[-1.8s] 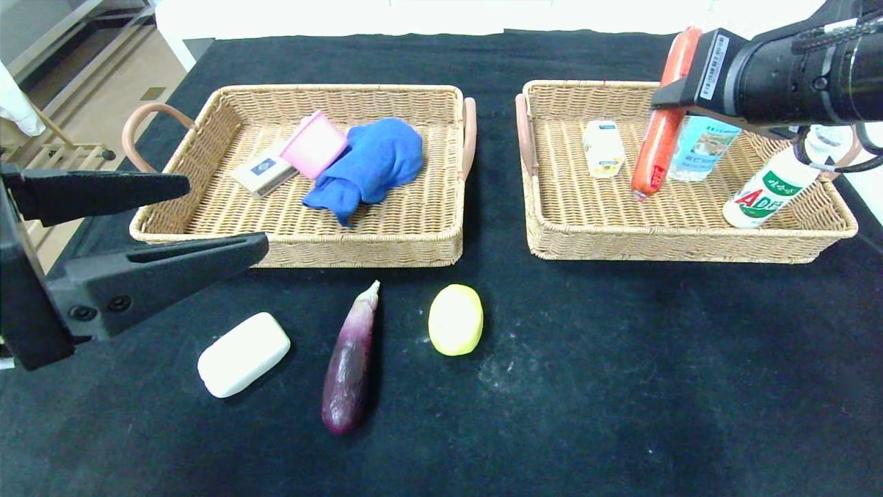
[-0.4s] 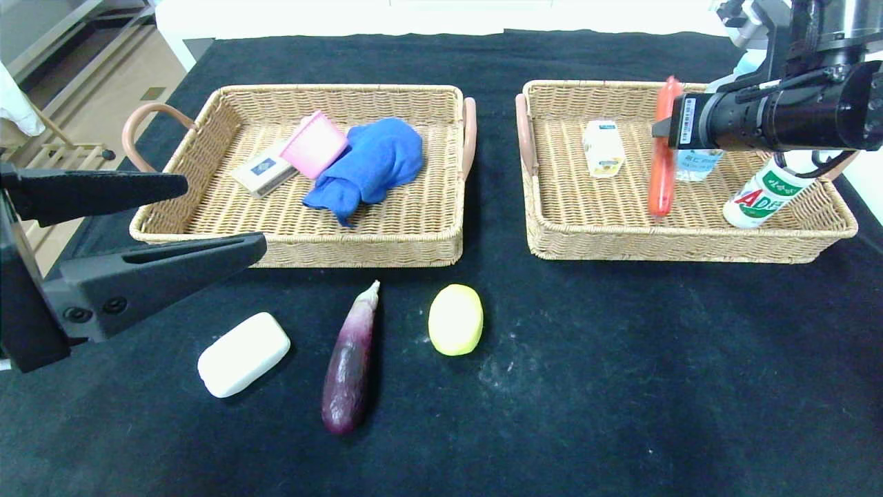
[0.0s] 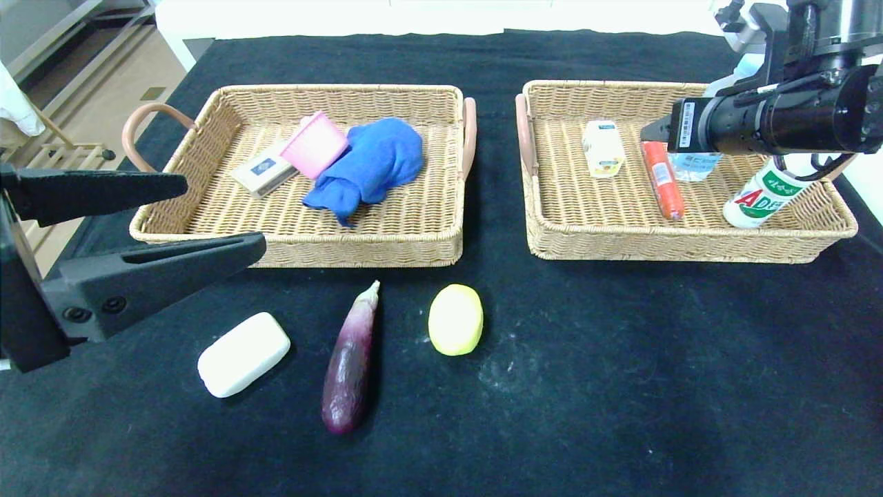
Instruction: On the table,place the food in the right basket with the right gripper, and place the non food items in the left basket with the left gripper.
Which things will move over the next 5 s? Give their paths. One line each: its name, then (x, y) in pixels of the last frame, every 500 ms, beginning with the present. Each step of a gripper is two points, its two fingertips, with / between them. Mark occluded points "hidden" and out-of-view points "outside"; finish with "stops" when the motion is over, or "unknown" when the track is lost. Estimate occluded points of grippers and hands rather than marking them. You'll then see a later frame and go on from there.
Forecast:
right gripper: (640, 134)/(669, 115) (627, 127)/(657, 110) (600, 126)/(635, 110) (543, 173)/(592, 157) (488, 220)/(550, 204) (445, 264)/(517, 252) (416, 308)/(496, 294) (406, 332)/(493, 317) (406, 339)/(493, 324) (410, 340)/(491, 326) (416, 339)/(486, 325)

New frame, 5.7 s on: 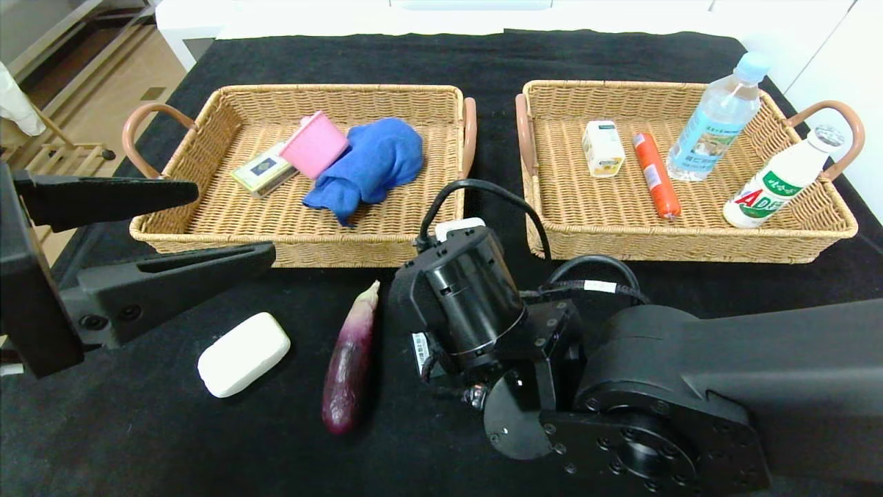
yellow lemon: hidden hidden (450, 299) (491, 246) (553, 197) (610, 163) (650, 142) (665, 145) (637, 168) (596, 185) (575, 169)
right gripper: (424, 337)/(479, 324) (411, 328)/(474, 316) (406, 308)/(477, 297) (444, 250)/(514, 240) (509, 197)/(572, 188) (571, 161)/(625, 152) (615, 142)/(664, 133) (628, 146)/(677, 135) (628, 148)/(681, 135) (624, 156)/(681, 138) (624, 168)/(679, 146)

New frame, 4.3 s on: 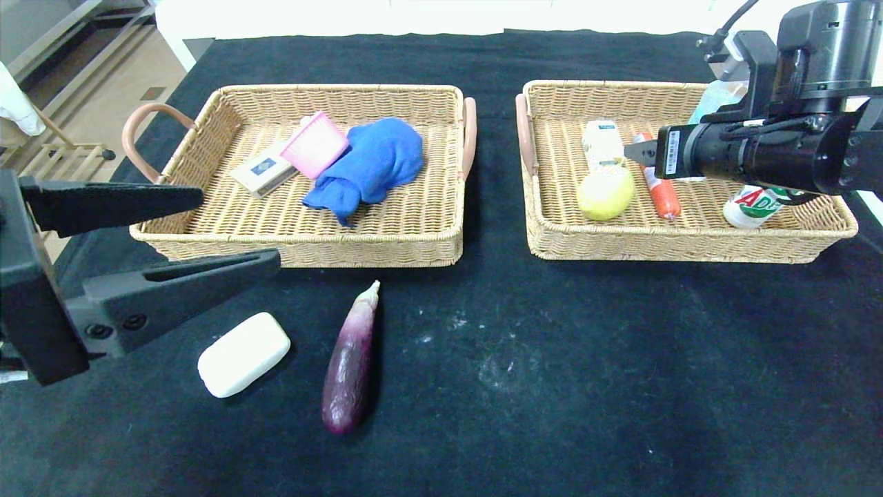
yellow lemon: (606, 192) (585, 176) (567, 163) stops
left gripper: (280, 258)/(204, 196) (283, 257)/(207, 197) (286, 257)/(210, 197) (290, 261)/(213, 198) (294, 264)/(218, 200) (304, 270)/(231, 207) (305, 291)/(229, 230) (300, 311)/(220, 255) (288, 331)/(201, 280) (276, 342)/(203, 303) (265, 363)/(204, 318)
right gripper: (624, 150)/(682, 134) (624, 162)/(680, 142) (627, 180)/(683, 155) (657, 238)/(716, 202) (706, 283)/(757, 236) (708, 304)/(756, 254) stops

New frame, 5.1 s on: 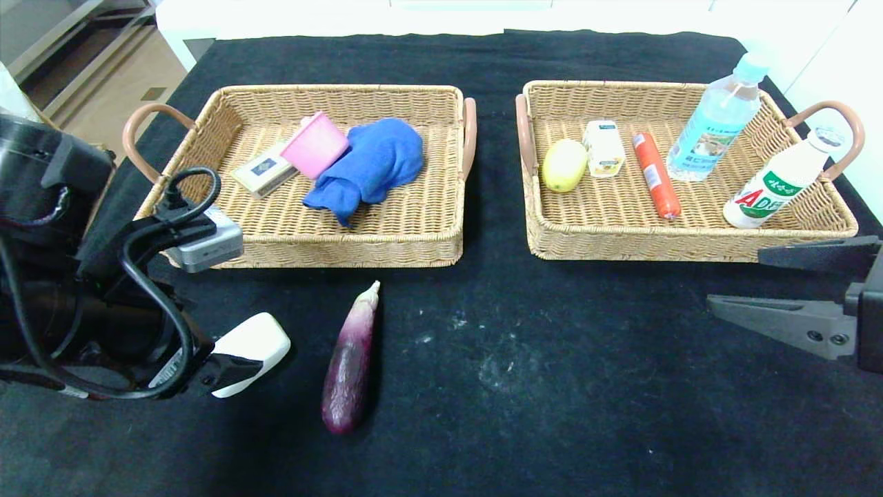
white soap bar: (244, 355) (244, 355) (244, 355) (244, 355) (246, 355) (247, 355) (250, 333) (254, 310) (259, 273) (266, 202) (271, 153)
left gripper: (263, 366)/(204, 320) (267, 382)/(207, 331) (274, 379)/(210, 329) (278, 381)/(214, 329) (275, 376)/(219, 335) (271, 370)/(225, 341) (276, 347)/(228, 319) (281, 323)/(232, 295) (288, 284)/(236, 257) (296, 210)/(243, 186) (304, 159)/(251, 138)

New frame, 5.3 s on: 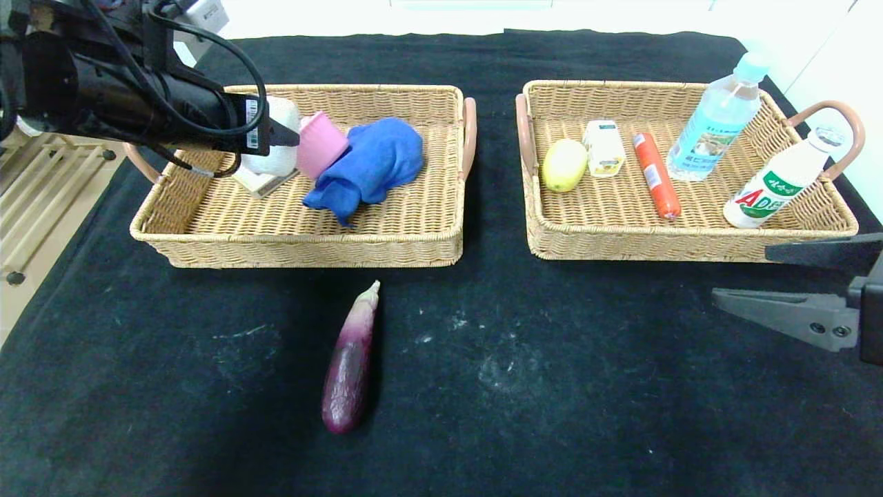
white soap bar: (269, 137) (249, 137) (261, 177) (262, 183) (264, 190) (265, 195) (265, 195) (265, 195) hidden hidden hidden
left gripper: (299, 139)/(250, 124) (276, 134)/(227, 121) (272, 139)/(222, 116) (274, 141)/(224, 118) (277, 143)/(226, 119) (283, 147)/(231, 124) (308, 168)/(248, 141) (343, 240)/(272, 212) (363, 291)/(284, 267) (382, 340)/(296, 321) (389, 368)/(302, 349)

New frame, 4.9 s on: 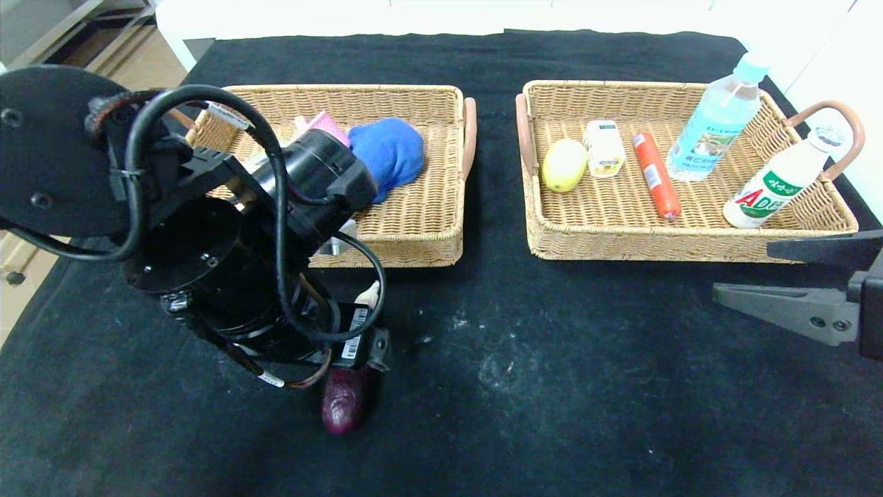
purple eggplant: (349, 363) (349, 363) (349, 363) (349, 363) (347, 363) (348, 363) (359, 365) (399, 356) (458, 355) (510, 361) (525, 369)
left gripper: (388, 367)/(301, 348) (393, 373)/(308, 356) (394, 375)/(310, 359) (393, 378)/(309, 360) (371, 373)/(324, 363) (371, 373)/(328, 363) (382, 372)/(337, 363) (422, 363)/(375, 355) (483, 361)/(435, 356) (534, 365)/(488, 364) (548, 371)/(503, 371)

